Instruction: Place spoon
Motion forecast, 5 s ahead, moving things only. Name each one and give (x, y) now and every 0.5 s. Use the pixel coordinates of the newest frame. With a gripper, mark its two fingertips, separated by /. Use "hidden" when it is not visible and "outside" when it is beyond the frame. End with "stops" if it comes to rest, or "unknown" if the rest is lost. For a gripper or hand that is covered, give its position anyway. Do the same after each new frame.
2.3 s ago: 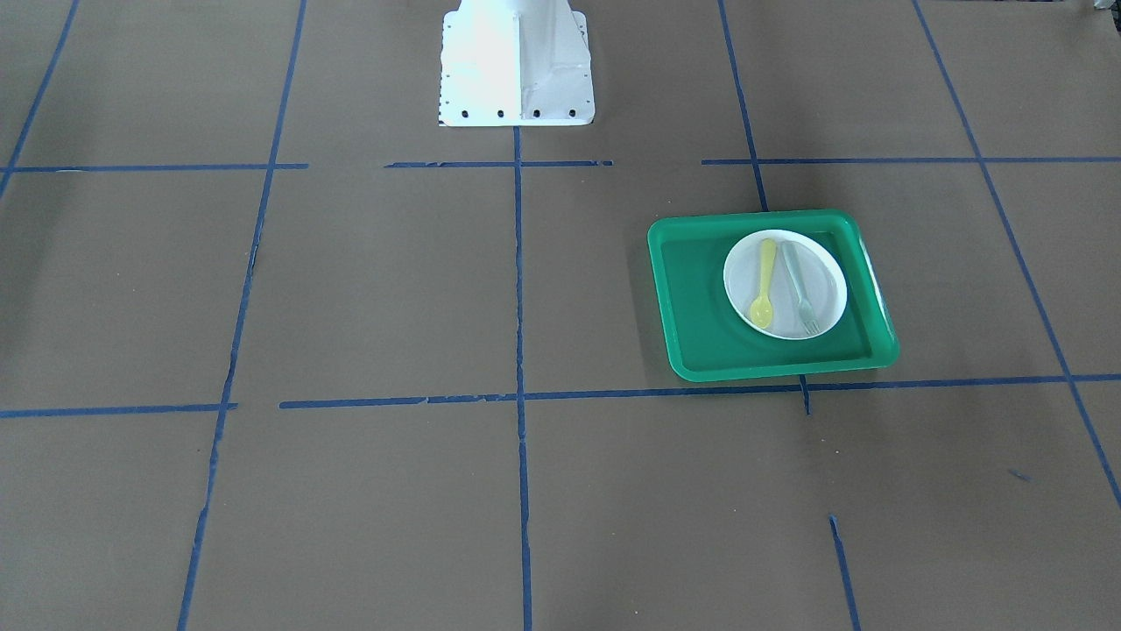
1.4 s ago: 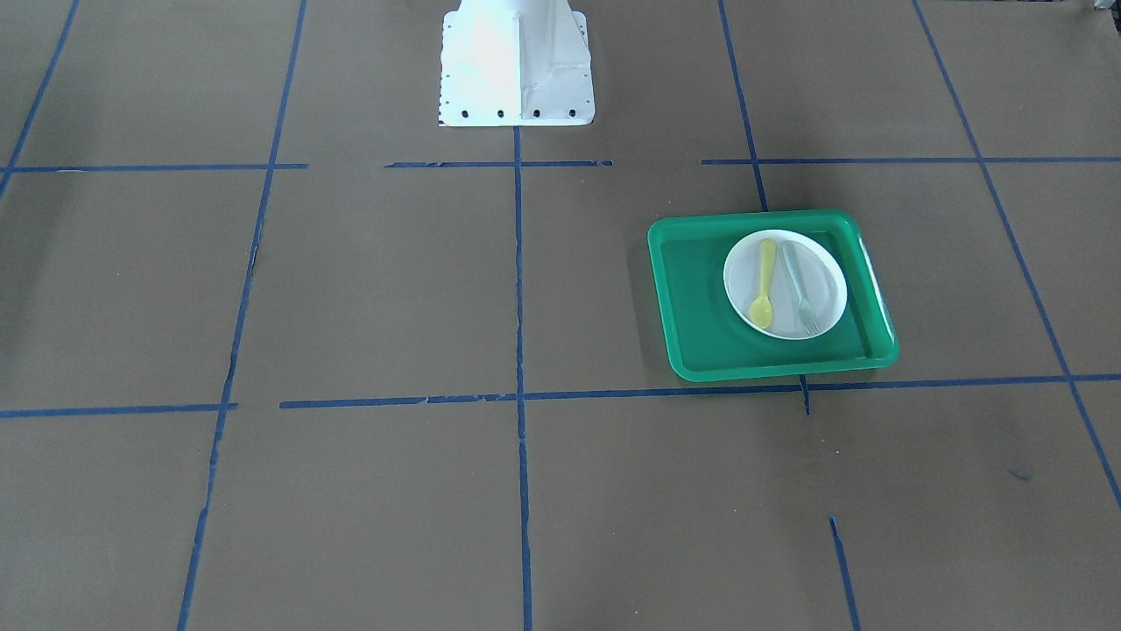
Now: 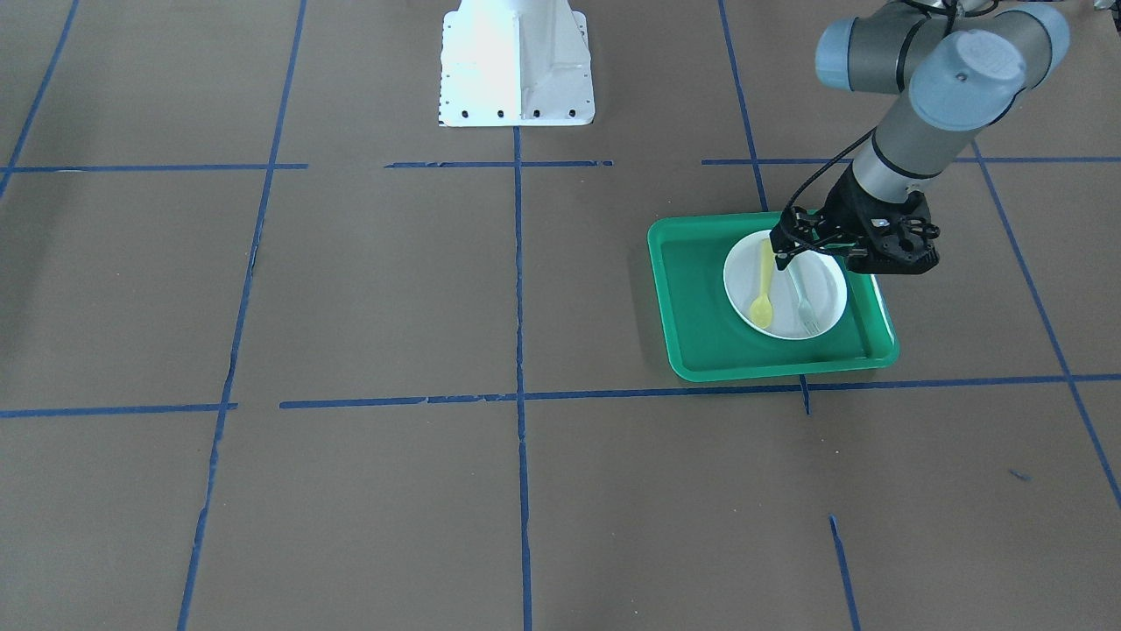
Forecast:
yellow plastic spoon: (764, 286) (764, 286) (764, 286) (764, 285) (765, 283) (765, 281) (760, 279) (750, 277) (731, 277) (697, 283) (696, 288)
robot's left gripper: (823, 286)/(763, 285) (796, 290)/(746, 289) (784, 293)/(748, 292) (780, 296)/(746, 295) (772, 296)/(751, 295) (768, 292)/(759, 292) (790, 272)/(781, 272) (796, 268)/(786, 267) (728, 285)/(718, 286) (697, 298)/(688, 298) (700, 303)/(691, 303)

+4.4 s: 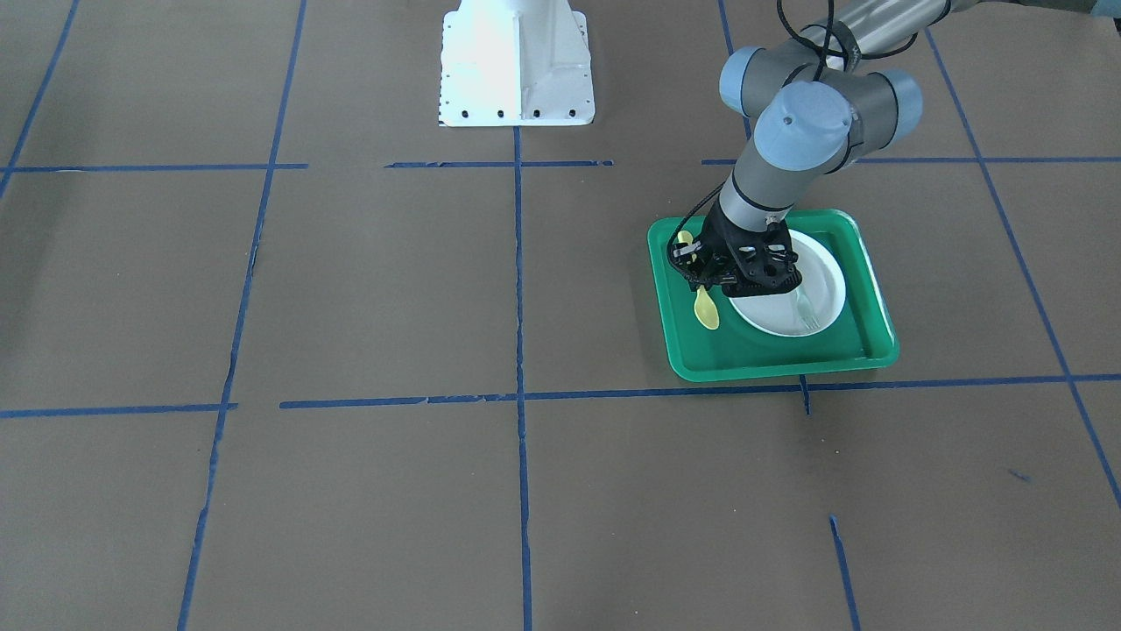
robot's left gripper: (698, 295)/(689, 296) (700, 303)/(691, 303) (705, 302)/(686, 303) (733, 280)/(674, 280) (814, 271)/(748, 269) (960, 290)/(886, 278) outside/(1097, 256) outside outside outside outside

